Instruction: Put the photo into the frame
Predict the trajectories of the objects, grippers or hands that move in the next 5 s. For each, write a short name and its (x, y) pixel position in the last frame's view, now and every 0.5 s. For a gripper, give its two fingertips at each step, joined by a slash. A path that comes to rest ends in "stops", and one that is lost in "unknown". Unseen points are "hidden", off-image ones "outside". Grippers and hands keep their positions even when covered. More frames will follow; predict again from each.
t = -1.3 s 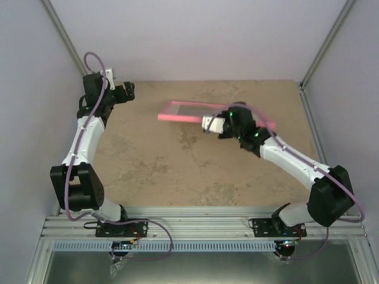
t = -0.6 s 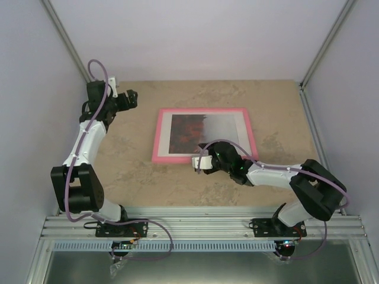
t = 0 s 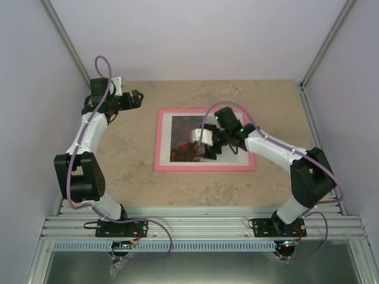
pink picture frame with photo: (204, 139) (204, 139) (204, 139) (204, 139) (204, 139) (203, 134) (198, 130) (195, 135) (193, 139) (192, 143) (191, 146)
robot's left gripper: (124, 99)/(143, 96) (136, 98)/(151, 96) (144, 99)/(159, 99) (166, 105)/(180, 105) (168, 104)/(183, 104) (163, 118)/(176, 123) (157, 153)/(166, 164) (158, 159)/(166, 169) (156, 171)/(164, 182) (152, 167)/(161, 176) (151, 144)/(163, 150)
robot's right gripper: (198, 156)/(197, 134) (235, 128)/(245, 116) (235, 136)/(245, 125) (219, 178)/(218, 162) (220, 193)/(215, 180) (228, 174)/(232, 164) (223, 152)/(232, 146) (223, 153)/(232, 146) (223, 162)/(230, 153) (225, 170)/(230, 160) (224, 159)/(231, 153)

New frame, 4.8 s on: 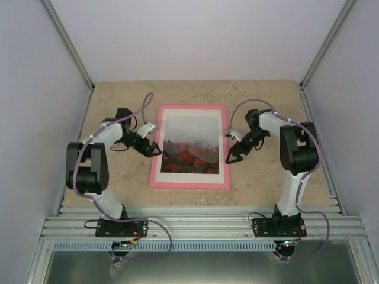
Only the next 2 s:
robot's left gripper: (149, 146)/(161, 153) (154, 146)/(166, 151) (158, 149)/(170, 154) (152, 135)/(165, 141) (112, 105)/(132, 106)
robot's right gripper: (227, 163)/(233, 156) (222, 156)/(230, 151) (225, 155)/(232, 151) (232, 146)/(241, 141) (258, 114)/(271, 106)

